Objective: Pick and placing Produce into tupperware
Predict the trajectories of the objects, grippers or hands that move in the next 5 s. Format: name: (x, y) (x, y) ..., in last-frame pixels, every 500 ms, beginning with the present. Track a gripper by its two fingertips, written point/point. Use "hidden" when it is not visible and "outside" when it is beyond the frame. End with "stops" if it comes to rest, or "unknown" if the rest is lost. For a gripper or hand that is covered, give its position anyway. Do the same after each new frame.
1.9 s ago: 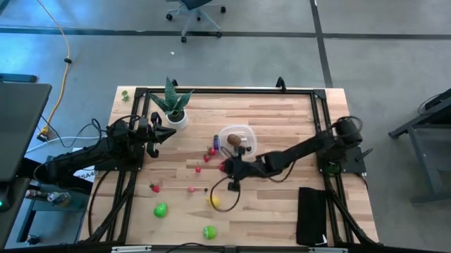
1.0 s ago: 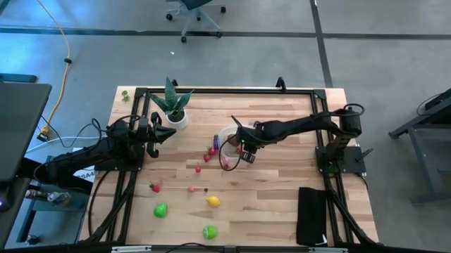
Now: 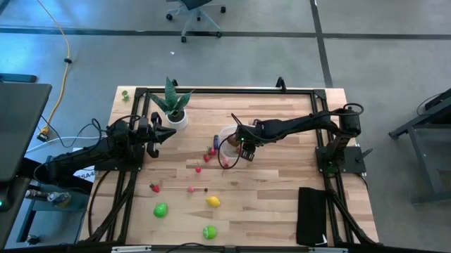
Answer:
robot's right gripper: (244, 146)/(247, 140) (229, 159)/(232, 151) (224, 174)/(227, 167) (223, 172)/(227, 165) (222, 171)/(226, 165) (223, 170)/(225, 166) (224, 174)/(226, 170) (232, 151)/(235, 147) (243, 135)/(246, 131) (242, 136)/(244, 132) (242, 138)/(243, 134)

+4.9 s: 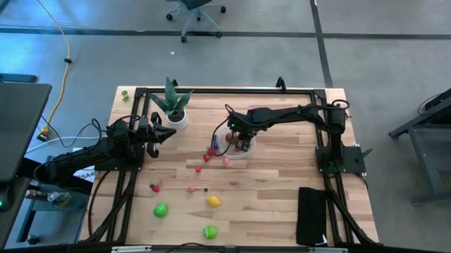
robot's right gripper: (242, 138)/(243, 134) (241, 139)/(244, 133) (229, 154)/(232, 147) (226, 172)/(231, 166) (223, 167)/(228, 163) (221, 163)/(226, 158) (221, 163)/(226, 159) (222, 164)/(225, 161) (224, 163)/(226, 160) (243, 139)/(245, 136) (243, 143)/(245, 140)

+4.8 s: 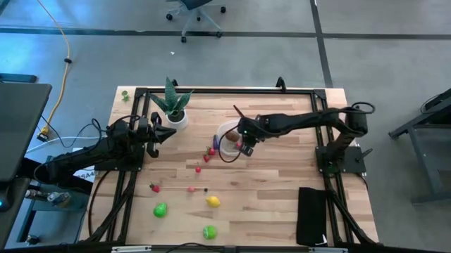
robot's right gripper: (244, 140)/(246, 137) (243, 145)/(244, 141) (242, 144)/(244, 139) (237, 148)/(239, 142) (225, 194)/(225, 186) (215, 204)/(214, 196) (211, 206)/(211, 192) (210, 206)/(212, 192) (211, 210)/(213, 196) (211, 207)/(213, 194) (213, 205)/(214, 195)

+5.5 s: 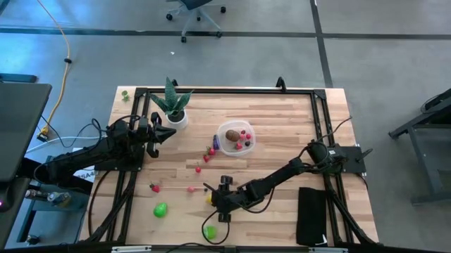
yellow lemon: (211, 200) (209, 193) (219, 156) (230, 134) (230, 141) (230, 143) (230, 146) stops
robot's right gripper: (212, 205)/(213, 196) (208, 198)/(209, 189) (214, 160)/(216, 151) (230, 141)/(233, 133) (230, 146)/(232, 138) (231, 150)/(232, 142) (230, 150)/(232, 141) (231, 145)/(233, 136) (227, 188)/(224, 177) (226, 212)/(222, 201) (234, 193)/(232, 185)

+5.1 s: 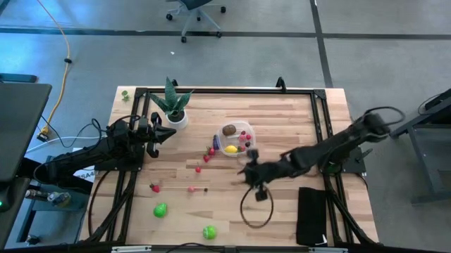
clear plastic tupperware: (236, 138) (236, 138) (236, 138) (237, 138) (238, 138) (242, 138) stops
brown kiwi: (229, 130) (229, 130) (229, 130) (230, 130) (230, 130) (234, 130) (239, 129) stops
red cherry: (243, 133) (243, 133) (243, 133) hidden hidden hidden hidden (253, 136) stops
red cherry: (248, 136) (248, 136) (248, 136) hidden hidden hidden hidden (256, 141) stops
pink raspberry: (242, 138) (242, 138) (242, 138) hidden hidden hidden hidden (251, 139) stops
robot's right gripper: (238, 183)/(237, 176) (256, 142)/(257, 138) (260, 139)/(260, 136) (248, 133)/(248, 130) (245, 138)/(246, 135) (253, 143)/(254, 140) (255, 145)/(256, 142) (253, 139)/(254, 135) (274, 133)/(274, 130) stops

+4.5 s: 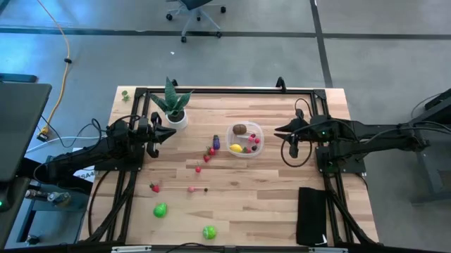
robot's left gripper: (177, 131)/(177, 131) (177, 131)/(177, 131) (176, 125)/(176, 125) (150, 143)/(150, 143) (172, 149)/(172, 149) (180, 172)/(180, 172) (193, 198)/(193, 198) (205, 225)/(204, 225) (209, 227)/(205, 233) (207, 228)/(199, 237) (210, 230)/(198, 236)

